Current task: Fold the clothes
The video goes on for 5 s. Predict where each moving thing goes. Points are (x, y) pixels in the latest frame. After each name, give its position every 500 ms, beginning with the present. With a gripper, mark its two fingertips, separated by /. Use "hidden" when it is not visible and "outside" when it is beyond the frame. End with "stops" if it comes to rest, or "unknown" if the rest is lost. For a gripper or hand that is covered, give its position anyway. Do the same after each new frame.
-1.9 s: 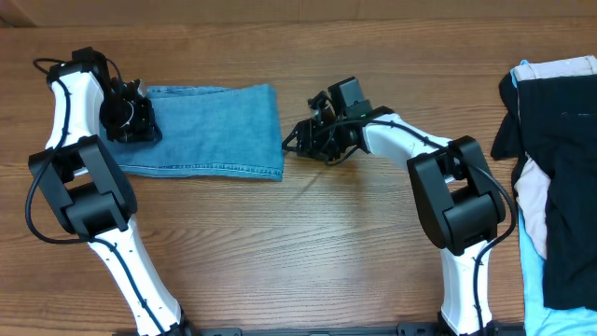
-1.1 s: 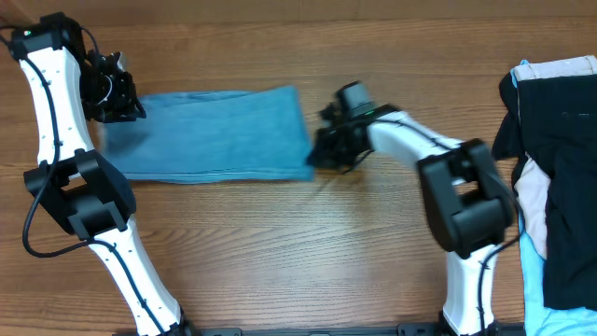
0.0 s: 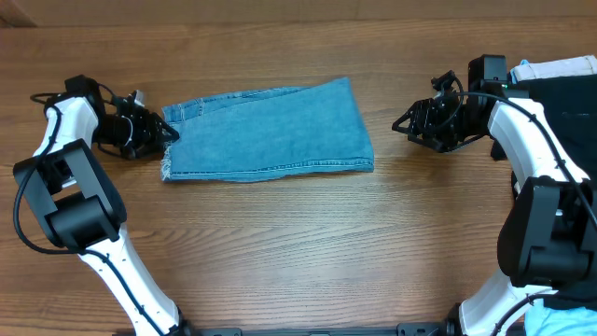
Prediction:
blue denim jeans: (272, 133) (278, 133) (282, 133) (285, 133) (219, 129) (259, 114) (277, 121) stops
robot's left gripper: (169, 145)/(179, 137) (180, 140)/(185, 136) (181, 139)/(191, 132) (186, 141)/(186, 141) (132, 102)/(133, 102) (229, 61)/(230, 61) (287, 85)/(288, 85) (261, 72)/(288, 72) (246, 112)/(253, 112) (249, 128)/(251, 128) (209, 118)/(235, 107)
robot's right gripper: (394, 128)/(409, 137) (393, 128)/(407, 137) (392, 127)/(407, 136) (392, 127)/(406, 137) (392, 125)/(407, 135) (390, 125)/(404, 135) (390, 125)/(404, 136) (386, 121)/(402, 132) (289, 123)/(296, 121) (300, 137)/(311, 139) (317, 109)/(336, 108)

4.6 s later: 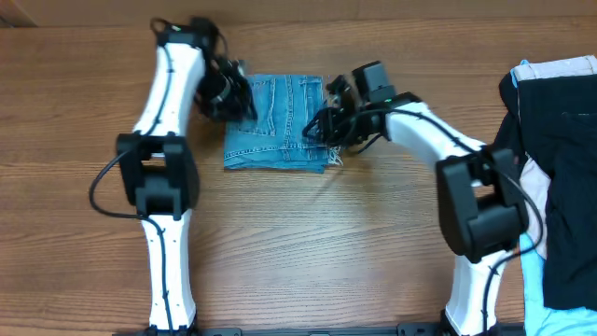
blue denim jeans: (278, 122) (279, 122) (267, 119) (175, 116) (79, 149) (68, 160) (78, 153) (95, 135) (98, 134) (108, 129) (125, 120)
robot's left gripper: (241, 119)/(255, 116) (216, 125)/(239, 113) (252, 127)/(252, 126) (119, 125)/(120, 124) (31, 180)/(32, 179) (28, 195)/(29, 192) (45, 182)/(51, 177) (54, 173)/(73, 166) (99, 152)/(99, 152) (144, 131)/(144, 131) (130, 120)/(130, 120)
robot's right gripper: (305, 133)/(318, 136) (318, 112)/(336, 111) (321, 114)/(337, 114) (330, 112)/(346, 114) (331, 114)/(347, 116) (331, 117)/(347, 119) (332, 119)/(347, 122) (335, 118)/(351, 121) (344, 114)/(360, 118) stops

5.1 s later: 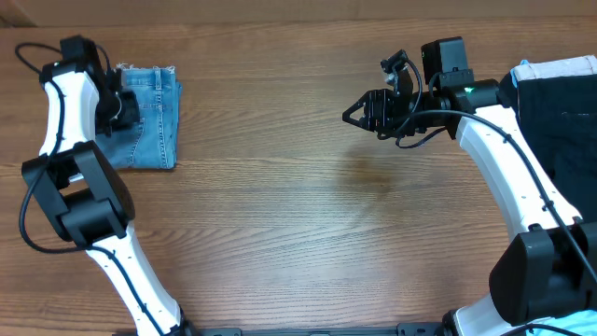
blue denim jeans: (129, 119) (107, 127) (91, 134) stops
robot's left gripper: (128, 126)/(129, 126) (93, 147)/(93, 147) (90, 151)/(104, 143) (89, 82)/(146, 79) (155, 113)/(212, 123) (154, 114)/(212, 123) (154, 114)/(212, 123) (154, 114)/(211, 123) (154, 114)/(211, 123) (154, 114)/(211, 123) (145, 74)/(206, 87)
robot's right gripper: (345, 118)/(360, 122) (344, 115)/(360, 119) (344, 113)/(362, 117) (381, 69)/(425, 62) (420, 111)/(476, 110) (431, 116)/(490, 116) (462, 176)/(521, 183) (426, 201)/(471, 206) (418, 203)/(461, 205) stops

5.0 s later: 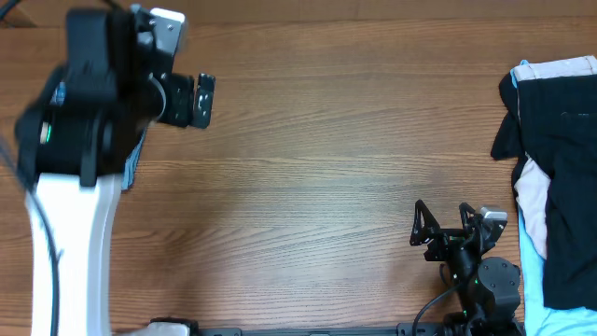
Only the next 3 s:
robot's left gripper: (145, 74)/(206, 87) (152, 177)/(209, 190) (165, 203)/(218, 213) (171, 204)/(221, 213) stops

